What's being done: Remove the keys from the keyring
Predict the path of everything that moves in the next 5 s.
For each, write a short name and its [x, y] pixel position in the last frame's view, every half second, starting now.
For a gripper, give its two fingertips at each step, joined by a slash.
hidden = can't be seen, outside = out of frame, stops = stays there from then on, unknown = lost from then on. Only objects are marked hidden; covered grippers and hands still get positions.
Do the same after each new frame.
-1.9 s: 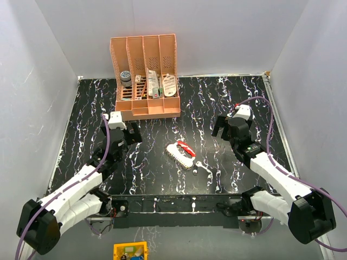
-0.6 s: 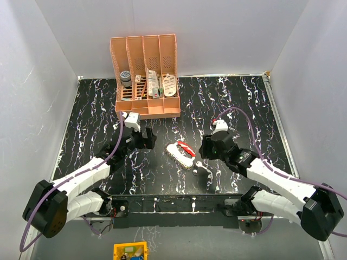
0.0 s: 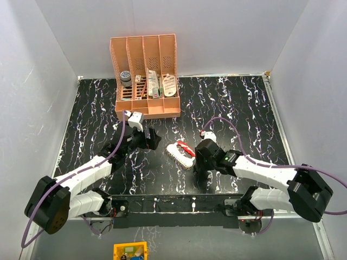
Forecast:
metal keyring holder with red handle: [181, 154] [181, 154] [181, 155] [181, 156] [181, 156] [173, 147] [166, 138] [169, 137] stops
small key with black head: [195, 170] hidden hidden hidden hidden hidden hidden hidden [189, 135] stops
robot's left gripper: [144, 133]/[161, 137] [144, 133]/[161, 137] [144, 133]/[161, 137] [144, 133]/[161, 137] [144, 133]/[160, 137] [143, 132]/[159, 136] [146, 130]/[152, 132] [149, 112]/[156, 114] [152, 108]/[158, 110] [151, 111]/[158, 113] [153, 114]/[159, 116]
robot's right gripper: [196, 165]/[203, 164] [194, 168]/[202, 167] [191, 164]/[198, 162] [191, 163]/[196, 162] [190, 167]/[194, 165] [188, 160]/[190, 160] [178, 133]/[179, 133] [180, 111]/[181, 111] [184, 105]/[190, 103] [192, 132]/[200, 131] [194, 139]/[200, 138]

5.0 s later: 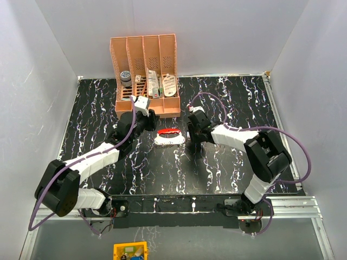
robot's left gripper: [153, 114]/[159, 116] [153, 114]/[159, 116] [156, 114]/[162, 116] [171, 124]/[177, 127] [184, 131]/[187, 133] [185, 134]/[188, 136] [184, 133]/[188, 135] [184, 134]/[188, 136] stops
robot's right gripper: [193, 139]/[200, 138] [189, 138]/[197, 136] [191, 133]/[199, 131] [204, 110]/[215, 111] [206, 113]/[217, 114] [206, 113]/[217, 115] [205, 114]/[216, 115] stops

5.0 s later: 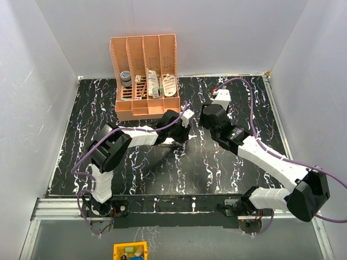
metal keyring holder with red handle: [170, 137] [170, 137] [170, 137] [170, 137] [170, 137] [170, 137] [170, 137] [170, 137] [170, 137] [169, 134] [173, 119]
small key with black head: [189, 135] [189, 135] [189, 135] [189, 135] [189, 135] [189, 135] [189, 135] [189, 135] [189, 135] [184, 130] [181, 115]
robot's left gripper: [185, 136]/[189, 139] [185, 129]/[189, 133] [185, 133]/[189, 137] [184, 134]/[188, 138] [184, 134]/[188, 138] [183, 137]/[188, 141] [183, 138]/[187, 142] [183, 137]/[187, 140] [184, 138]/[185, 139] [183, 129]/[184, 129] [178, 110]/[179, 111]
robot's right gripper: [203, 115]/[214, 116] [202, 116]/[214, 116] [201, 116]/[214, 117] [201, 116]/[214, 117] [201, 116]/[214, 117] [202, 116]/[216, 117] [204, 113]/[218, 115] [202, 115]/[217, 116] [202, 115]/[217, 116] [202, 116]/[217, 117] [193, 120]/[206, 119]

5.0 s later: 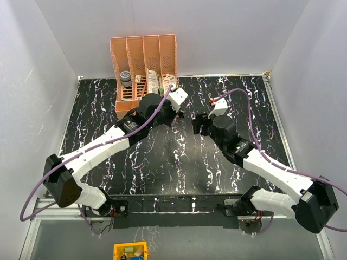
metal keyring holder with red handle: [173, 118] [176, 116] [175, 116] [176, 117] [175, 118] [176, 119] [189, 114] [184, 119] hidden [185, 118] [192, 115]
robot's left gripper: [178, 110]/[179, 111] [179, 110]/[180, 111] [180, 109]/[181, 110] [180, 110]/[181, 111] [180, 111]/[181, 112] [180, 112]/[181, 113] [172, 104]/[180, 110] [167, 98]/[175, 103] [147, 94]/[156, 96] [150, 91]/[160, 95] [135, 73]/[145, 76]
robot's right gripper: [193, 120]/[205, 118] [185, 113]/[193, 110] [180, 116]/[188, 112] [177, 118]/[186, 114] [179, 116]/[185, 113] [180, 111]/[182, 111] [191, 110]/[193, 109] [188, 101]/[190, 101] [185, 106]/[186, 105] [192, 97]/[193, 96] [189, 93]/[191, 92]

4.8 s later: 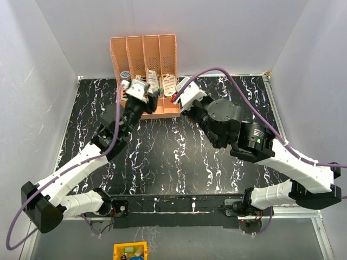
metal keyring holder with red handle: [194, 115] [189, 114] [183, 114] [180, 114] [182, 116] [187, 111] [185, 115] [180, 116] [177, 113] [180, 111] [183, 109]
robot's left gripper: [149, 84]/[159, 89] [148, 64]/[155, 70] [170, 78]/[173, 90] [178, 85]/[177, 96] [179, 85]/[177, 94] [186, 92]/[185, 99] [187, 96]/[187, 98] [185, 91]/[185, 92] [179, 85]/[179, 86] [178, 88]/[179, 90] [179, 91]/[179, 92]
robot's right gripper: [192, 93]/[194, 91] [189, 93]/[190, 92] [188, 95]/[189, 93] [187, 95]/[188, 94] [185, 96]/[187, 94] [184, 96]/[186, 94] [186, 96]/[188, 94] [187, 94]/[188, 93] [186, 95]/[188, 93] [185, 92]/[187, 91] [182, 91]/[184, 90]

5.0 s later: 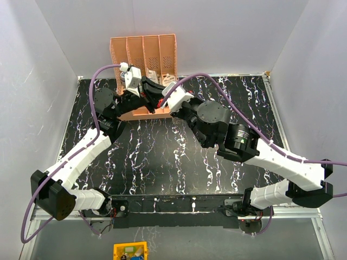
metal keyring holder with red handle: [183, 109] hidden hidden [188, 116] hidden [188, 123] [171, 126] [170, 124] [170, 122] [178, 121] hidden
robot's left gripper: [179, 91]/[179, 92] [176, 88]/[176, 89] [176, 84]/[176, 86] [168, 95]/[169, 96] [166, 89]/[167, 91] [157, 79]/[163, 84] [166, 83]/[171, 90] [168, 97]/[172, 104] [169, 92]/[174, 103] [172, 91]/[176, 101] [174, 92]/[177, 100]
robot's right gripper: [182, 91]/[184, 90] [185, 94]/[187, 93] [182, 97]/[184, 96] [191, 91]/[193, 90] [189, 71]/[191, 69] [180, 95]/[181, 93] [179, 101]/[180, 99] stops

